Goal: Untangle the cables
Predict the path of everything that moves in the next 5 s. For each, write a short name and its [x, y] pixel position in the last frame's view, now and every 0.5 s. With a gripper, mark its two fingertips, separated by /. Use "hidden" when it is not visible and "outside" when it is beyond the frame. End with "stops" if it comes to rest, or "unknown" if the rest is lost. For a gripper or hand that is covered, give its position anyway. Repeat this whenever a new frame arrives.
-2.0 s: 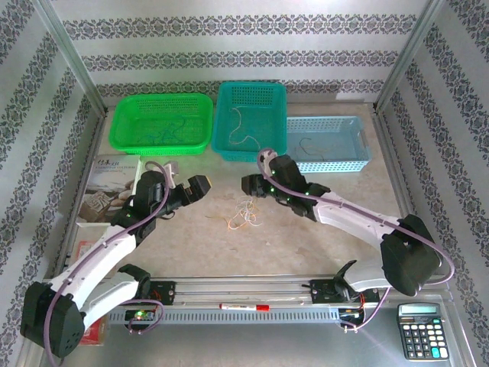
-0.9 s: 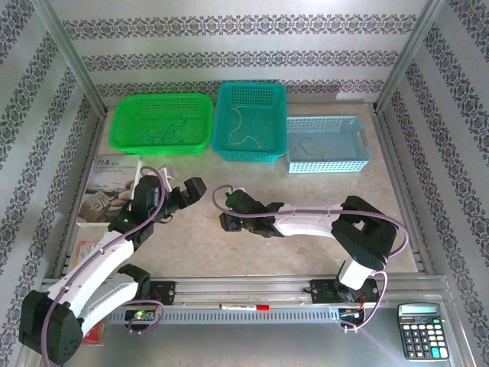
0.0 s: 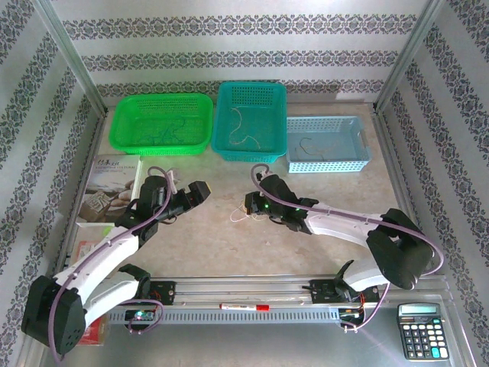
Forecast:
yellow cable: [241, 206] [238, 203] [239, 204] [239, 204] [239, 202] [243, 177] [247, 175] [249, 173] stops
robot's left gripper: [194, 197]/[209, 187] [208, 200]/[220, 192] [217, 197]/[224, 193] [223, 195]/[224, 194] [225, 183]/[225, 183] [228, 163]/[229, 163] [234, 165]/[234, 165] [233, 159]/[233, 159] [228, 150]/[228, 150] [228, 150]/[228, 150] [233, 153]/[233, 153]
robot's right gripper: [247, 196]/[247, 196] [247, 194]/[248, 194] [248, 194]/[248, 194] [249, 193]/[249, 193] [250, 189]/[260, 190] [246, 176]/[260, 171] [239, 167]/[253, 161] [242, 171]/[244, 170] [273, 188]/[277, 187] [285, 175]/[297, 174] [245, 163]/[258, 155]

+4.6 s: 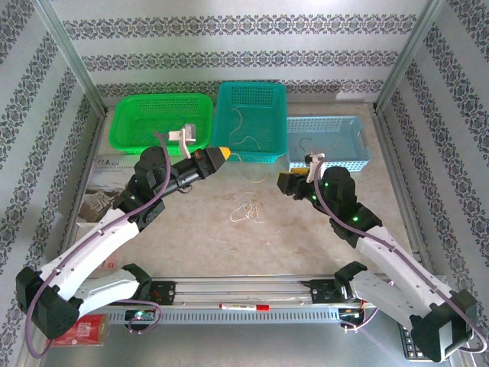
yellow cable: [248, 171] [249, 171] [251, 171] [283, 162] [318, 152] [321, 148] stops
robot's left gripper: [228, 150]/[228, 150] [233, 154]/[233, 153] [235, 155]/[235, 155] [229, 160]/[241, 155] [225, 163]/[239, 157] [223, 167]/[238, 160] [215, 175]/[232, 168] [200, 187]/[220, 181] [198, 189]/[219, 183] stops
robot's right gripper: [280, 170]/[293, 168] [241, 163]/[254, 154] [239, 158]/[239, 158] [264, 142]/[264, 141] [317, 125]/[317, 125] [319, 118]/[330, 120] [299, 125]/[311, 127] [265, 184]/[278, 183] [261, 197]/[271, 196] [259, 203]/[269, 202] [248, 196]/[259, 195]

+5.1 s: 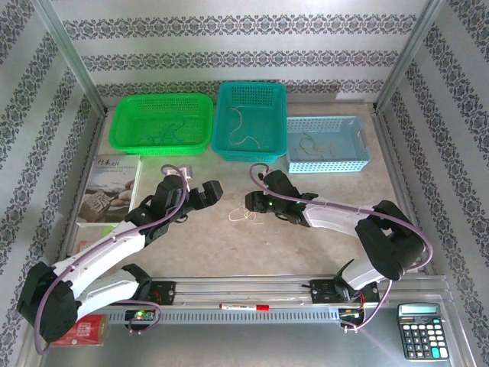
yellow cable: [251, 206] [251, 206] [251, 206] [251, 206] [252, 203] [254, 198] [254, 193] [247, 190] [245, 185] [254, 173] [257, 171]
tangled white cable: [246, 210] [246, 210] [246, 210] [246, 210] [248, 208] [252, 204] [255, 200] [248, 200] [245, 195] [250, 193] [256, 192]
robot's left gripper: [198, 192]/[219, 185] [202, 192]/[224, 186] [202, 191]/[223, 185] [202, 191]/[223, 184] [202, 191]/[223, 184] [206, 193]/[227, 187] [223, 200]/[242, 196] [233, 198]/[247, 195] [242, 197]/[244, 196] [239, 203]/[239, 203] [233, 199]/[242, 198]
robot's right gripper: [249, 196]/[260, 195] [265, 192]/[276, 193] [259, 199]/[269, 199] [258, 196]/[264, 196] [264, 185]/[264, 185] [265, 174]/[266, 174] [261, 179]/[261, 179] [251, 177]/[251, 177] [249, 172]/[249, 172] [269, 156]/[269, 156] [268, 157]/[268, 157]

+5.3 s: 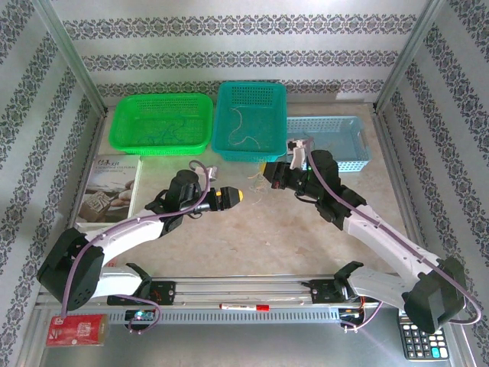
yellow cable: [256, 174] [242, 187] [245, 173] [247, 171] [246, 173] [244, 172] [244, 172] [244, 172] [244, 172] stops
tangled white cable: [259, 189] [238, 211] [240, 205] stops
robot's left gripper: [230, 195]/[242, 194] [232, 191]/[245, 189] [227, 190]/[240, 188] [222, 182]/[233, 180] [233, 175]/[240, 172] [238, 172]/[242, 170] [240, 172]/[243, 170] [238, 177]/[242, 174] [240, 176]/[241, 176] [241, 168]/[241, 167] [240, 161]/[240, 160]
robot's right gripper: [263, 162]/[263, 162] [246, 172]/[246, 172] [249, 161]/[249, 161] [253, 159]/[253, 159] [251, 160]/[252, 160] [250, 160]/[250, 160] [249, 160]/[249, 160] [249, 160]/[249, 160] [248, 160]/[248, 160] [248, 167]/[257, 167] [242, 178]/[254, 176]

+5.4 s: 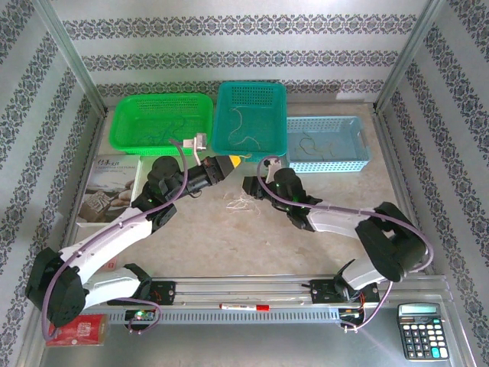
yellow cable: [242, 167] [239, 157] [236, 148] [237, 150] [238, 150] [245, 153] [266, 151] [301, 149] [316, 149] stops
robot's left gripper: [239, 158]/[239, 158] [227, 141]/[227, 141] [229, 149]/[229, 149] [230, 151]/[230, 151] [230, 151]/[230, 151] [227, 149]/[227, 149] [231, 154]/[231, 154] [226, 157]/[236, 153] [221, 165]/[236, 162] [217, 171]/[233, 167] [211, 184]/[229, 178]
robot's right gripper: [245, 175]/[253, 174] [247, 181]/[257, 182] [271, 163]/[283, 164] [249, 165]/[261, 159] [233, 162]/[245, 158] [258, 163]/[258, 163] [280, 157]/[280, 157] [302, 132]/[303, 132] [326, 126]/[334, 131] [313, 127]/[323, 132] [259, 187]/[272, 187]

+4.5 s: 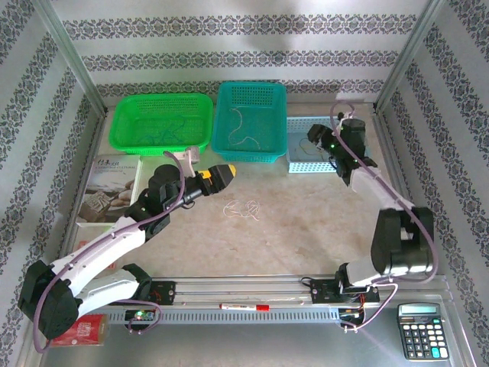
tangled white cable: [241, 209] [241, 209] [241, 209] [251, 204] [257, 200] [251, 199] [249, 194] [247, 188] [246, 178] [251, 161] [269, 146]
robot's left gripper: [217, 171]/[233, 167] [211, 183]/[229, 178] [211, 186]/[228, 179] [210, 185]/[228, 178] [209, 186]/[227, 179] [219, 192]/[235, 187] [225, 192]/[241, 193] [232, 191]/[248, 194] [243, 189]/[248, 190] [240, 199]/[242, 199] [237, 206]/[239, 206]
robot's right gripper: [315, 127]/[325, 132] [261, 184]/[273, 184] [249, 212]/[261, 208] [250, 204]/[251, 204] [258, 172]/[258, 172] [256, 167]/[256, 167] [254, 154]/[254, 154] [251, 152]/[251, 152] [247, 121]/[247, 121] [282, 67]/[282, 67] [298, 39]/[298, 39]

